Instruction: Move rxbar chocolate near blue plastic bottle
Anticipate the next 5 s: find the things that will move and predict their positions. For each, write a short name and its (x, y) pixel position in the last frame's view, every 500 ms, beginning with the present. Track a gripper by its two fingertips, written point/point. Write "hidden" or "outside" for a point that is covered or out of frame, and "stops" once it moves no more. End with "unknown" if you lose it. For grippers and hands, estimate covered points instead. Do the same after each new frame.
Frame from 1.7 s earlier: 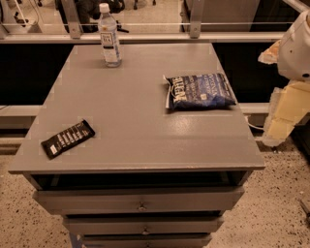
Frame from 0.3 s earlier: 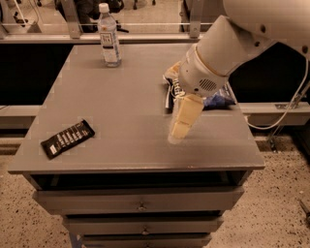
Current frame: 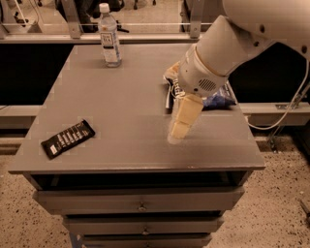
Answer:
black rxbar chocolate bar: (68, 139) (68, 139) (68, 139) (68, 139) (68, 139) (68, 139) (68, 137) (69, 135) (85, 123) (104, 110) (116, 102)
robot gripper: (173, 140)/(165, 74) (159, 137)/(153, 73) (138, 136)/(135, 77) (113, 137)/(113, 82) (89, 139)/(91, 88) (80, 142)/(83, 96) (73, 140)/(75, 110) (70, 136)/(71, 119) (87, 118)/(86, 108) (106, 95)/(104, 91) (118, 77)/(115, 72)

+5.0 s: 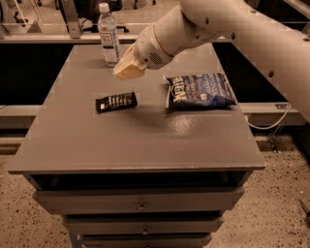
black rxbar chocolate bar: (116, 102) (116, 102) (116, 102) (116, 102) (116, 102) (116, 102) (117, 100) (119, 98) (125, 89) (133, 74) (142, 55)
robot gripper: (118, 77)/(115, 72) (118, 78)/(116, 73) (117, 83)/(118, 71) (117, 92)/(121, 69) (120, 101)/(124, 66) (121, 108)/(125, 69) (119, 105)/(122, 80) (120, 102)/(121, 88) (126, 93)/(127, 79) (134, 78)/(135, 63) (143, 61)/(145, 45)

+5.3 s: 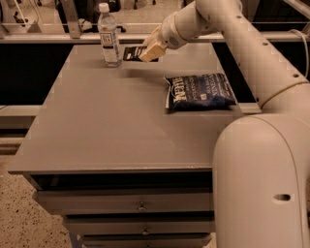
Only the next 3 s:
black rxbar chocolate bar: (141, 54) (137, 55) (134, 59) (134, 62) (133, 66) stops
robot gripper: (142, 59)/(144, 44) (139, 60)/(142, 45) (136, 63)/(140, 48) (133, 65)/(139, 45) (130, 66)/(138, 43) (135, 72)/(149, 31) (148, 70)/(163, 24)

